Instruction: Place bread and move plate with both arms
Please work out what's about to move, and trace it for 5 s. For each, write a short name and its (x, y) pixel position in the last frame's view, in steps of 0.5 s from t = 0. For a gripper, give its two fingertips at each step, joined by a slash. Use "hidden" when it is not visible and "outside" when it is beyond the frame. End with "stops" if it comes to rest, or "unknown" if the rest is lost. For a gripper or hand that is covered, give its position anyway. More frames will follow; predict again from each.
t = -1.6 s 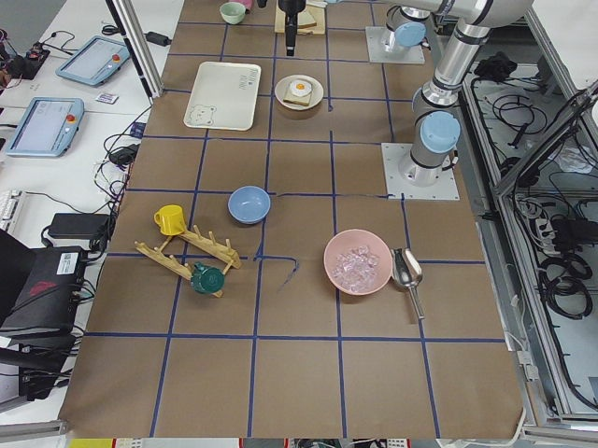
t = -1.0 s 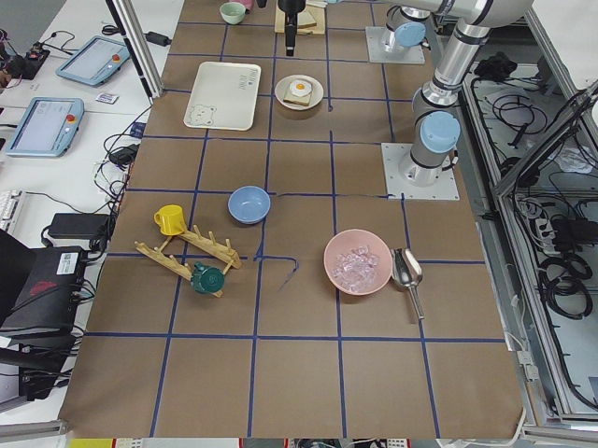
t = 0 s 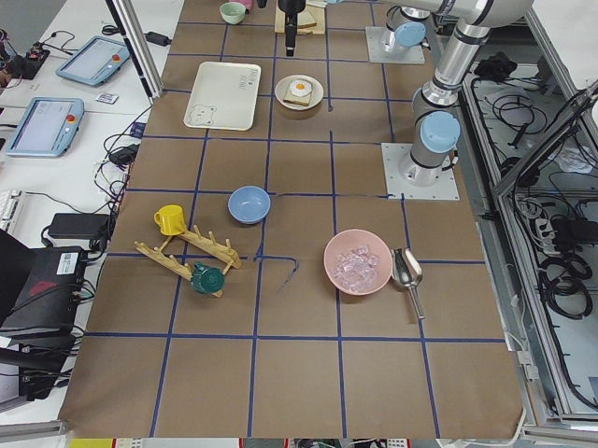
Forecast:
robot's right gripper: outside outside outside outside outside outside (290, 5)/outside (295, 18)/(298, 7) (297, 26)/(300, 16) (295, 29)/(297, 22) (293, 29)/(296, 23)

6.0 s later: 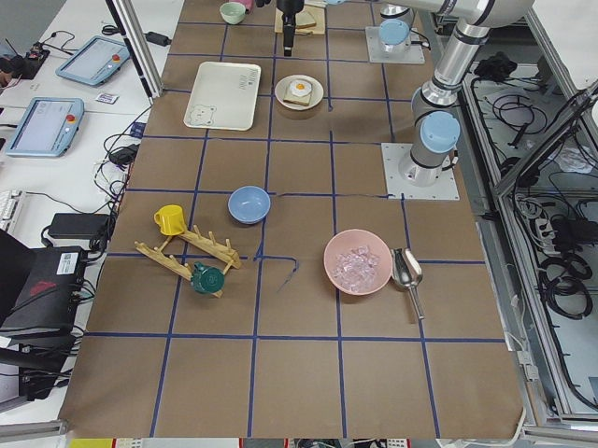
plain bread slice: (304, 19) (303, 14) (302, 10) (302, 10) (303, 34) (304, 58) (304, 74) (302, 76) (300, 80) (297, 84) (296, 86)
robot's right gripper: (292, 29)/(294, 25) (294, 26)/(294, 26) (291, 11)/(291, 11) (289, 7)/(289, 7) (292, 36)/(293, 36) (294, 61)/(295, 61) (291, 69)/(292, 69) (289, 71)/(290, 71) (289, 73)/(290, 73) (285, 74)/(293, 70) (274, 54)/(288, 43)

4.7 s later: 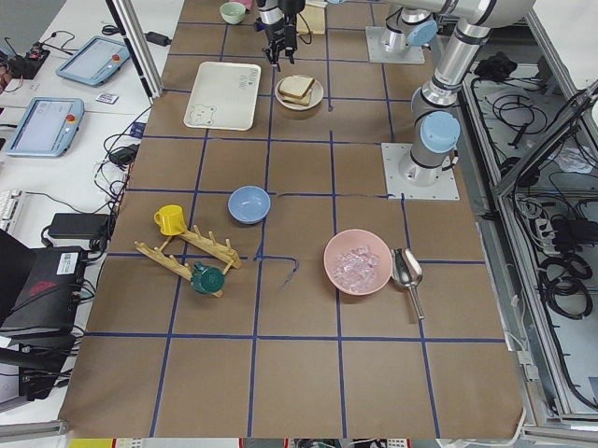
plain bread slice: (296, 86) (296, 86) (296, 86) (296, 86) (296, 86) (296, 86) (295, 86) (292, 84) (284, 81) (269, 74) (248, 69)
round cream plate: (299, 92) (299, 92) (299, 92) (299, 92) (299, 92) (299, 92) (299, 92) (296, 91) (288, 87) (273, 80) (253, 75)
bread slice with fried egg: (298, 92) (298, 92) (298, 92) (298, 92) (298, 92) (298, 92) (298, 92) (295, 91) (287, 87) (272, 80) (252, 75)
robot's left gripper: (289, 58)/(289, 39) (288, 68)/(286, 50) (296, 88)/(289, 71) (310, 110)/(303, 93) (313, 115)/(308, 102) (310, 116)/(306, 105) (306, 113)/(304, 107) (303, 110)/(303, 109) (299, 103)/(298, 102) (289, 96)/(288, 96) (260, 90)/(259, 89)
robot's right gripper: (280, 72)/(292, 64) (275, 41)/(286, 30) (278, 22)/(282, 10) (281, 10)/outside outside outside outside stops

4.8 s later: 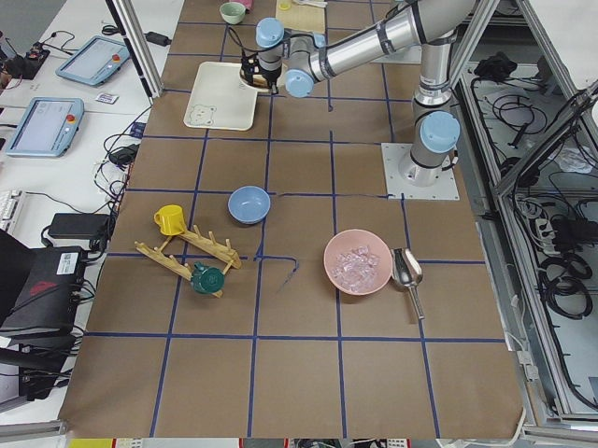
plain bread slice: (259, 69) (228, 69) (218, 79) (216, 84) stops
round cream plate: (263, 76) (233, 74) (223, 83) (222, 87) stops
bread slice with fried egg: (263, 76) (231, 75) (222, 84) (221, 88) stops
robot's left gripper: (271, 92)/(271, 91) (239, 92)/(239, 91) (224, 100)/(224, 99) (225, 106)/(225, 104) (227, 100)/(225, 82) (249, 63)/(248, 40) (281, 56)/(279, 34) (288, 59)/(289, 41) (289, 60)/(292, 42) stops

